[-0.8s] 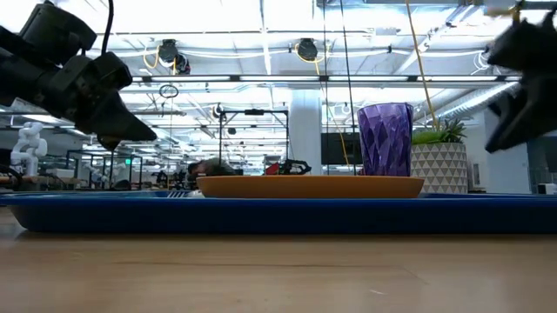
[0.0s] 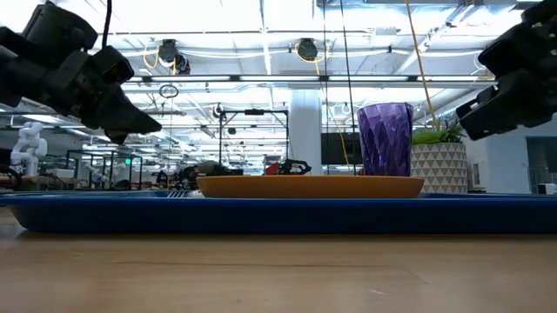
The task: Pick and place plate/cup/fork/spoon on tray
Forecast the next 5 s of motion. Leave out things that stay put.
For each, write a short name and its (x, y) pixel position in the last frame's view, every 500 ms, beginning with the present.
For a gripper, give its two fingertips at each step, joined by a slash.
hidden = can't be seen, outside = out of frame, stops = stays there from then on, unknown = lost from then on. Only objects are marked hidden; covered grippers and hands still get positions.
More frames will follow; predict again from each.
robot's left gripper: (160, 127)/(160, 127) (156, 128)/(156, 128) (141, 108)/(141, 108) (130, 106)/(130, 106) (131, 75)/(131, 75) (123, 63)/(123, 63) (133, 89)/(133, 88) (134, 95)/(133, 94) stops
robot's right gripper: (463, 126)/(463, 126) (445, 113)/(445, 113) (446, 101)/(446, 101) (450, 87)/(450, 87) (450, 90)/(450, 90) (458, 81)/(458, 81) (459, 85)/(459, 85) stops

